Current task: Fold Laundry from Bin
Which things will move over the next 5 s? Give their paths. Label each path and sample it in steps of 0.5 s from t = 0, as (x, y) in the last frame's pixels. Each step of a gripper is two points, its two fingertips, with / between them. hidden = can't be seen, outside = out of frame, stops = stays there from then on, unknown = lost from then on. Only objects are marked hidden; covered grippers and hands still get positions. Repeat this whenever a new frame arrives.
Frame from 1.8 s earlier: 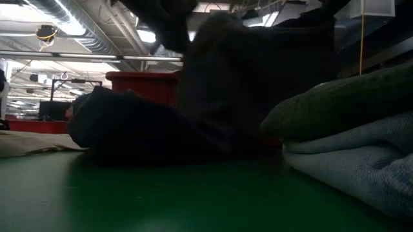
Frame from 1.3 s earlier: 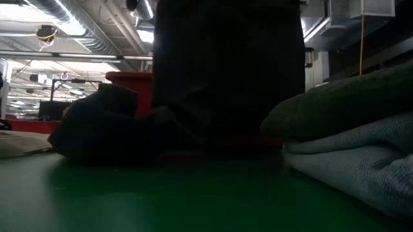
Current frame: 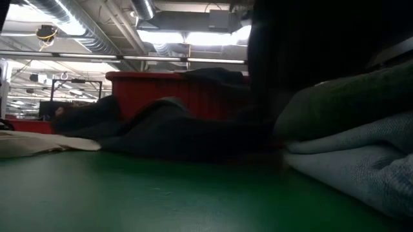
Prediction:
dark denim jeans: (258, 97) (260, 97) (261, 97) (261, 97) (261, 97) (261, 97) (263, 97) (262, 89) (256, 82) stops
left gripper: outside outside (168, 5)/(172, 5) (172, 10)/(176, 10) (176, 15)/(181, 15) (179, 19)/(184, 19) (179, 18)/(184, 19) (170, 6)/(174, 6) (174, 9)/(178, 9) (131, 44)/(136, 45) (78, 99)/(89, 95)

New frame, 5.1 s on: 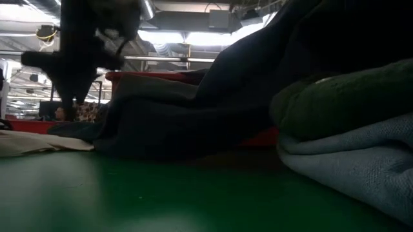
dark denim jeans: (255, 81) (255, 81) (255, 81) (255, 81) (225, 77) (201, 72) (197, 77) (199, 94) (203, 100) stops
left gripper: (67, 111)/(80, 105) (81, 132)/(92, 128) (86, 128)/(94, 126) (91, 124)/(96, 124) outside outside outside outside outside outside (153, 43)/(158, 40)

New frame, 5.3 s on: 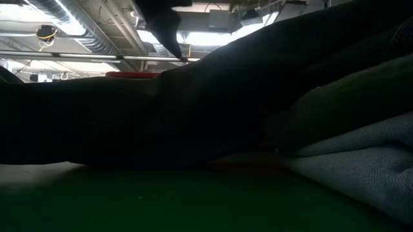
dark denim jeans: (203, 100) (203, 100) (203, 100) (204, 98) (205, 95) (206, 92) (204, 89) (200, 86) (200, 86) (201, 89) (201, 92)
left gripper: (177, 58)/(181, 56) (178, 68)/(184, 66) (179, 78)/(187, 76) outside outside outside outside outside outside outside outside

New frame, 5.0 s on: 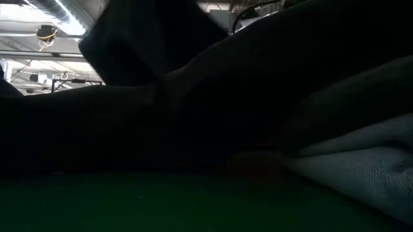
dark denim jeans: (201, 92) (203, 100) (203, 103) (203, 104) (203, 104) (203, 104) (203, 104) (203, 104) (203, 104) (202, 103) (199, 100)
left gripper: outside (130, 43)/(134, 43) (125, 82)/(130, 81) (129, 85)/(135, 83) (132, 67)/(140, 64) (130, 71)/(142, 64) (118, 96)/(134, 90) (117, 114)/(133, 110) (126, 121)/(135, 119) (114, 89)/(119, 87) (87, 28)/(92, 27)

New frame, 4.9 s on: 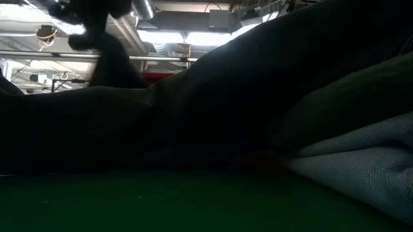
left gripper: (95, 44)/(99, 43) outside outside outside outside (216, 39)/(220, 37) (219, 49)/(224, 47) (222, 62)/(229, 59) (208, 73)/(216, 70) (189, 84)/(198, 82) (170, 95)/(180, 93)

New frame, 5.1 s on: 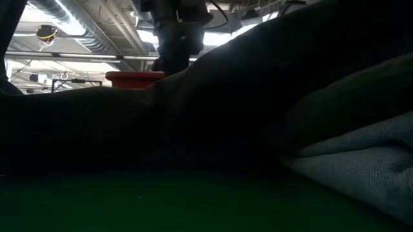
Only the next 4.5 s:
folded green garment: (347, 105) (347, 105) (347, 105) (347, 105) (347, 105) (347, 105) (347, 104) (348, 99) stops
left gripper: (166, 97)/(177, 95) (165, 97)/(174, 95) (169, 95)/(177, 93) (172, 93)/(178, 92) (172, 93)/(179, 92) (173, 92)/(179, 91) (188, 74)/(194, 72) (197, 63)/(202, 60) (189, 49)/(210, 47) (200, 22)/(216, 21)
right gripper: outside outside outside outside outside outside (307, 77)/(313, 77) (301, 85)/(307, 85) (299, 91)/(306, 91) (300, 89)/(308, 89)

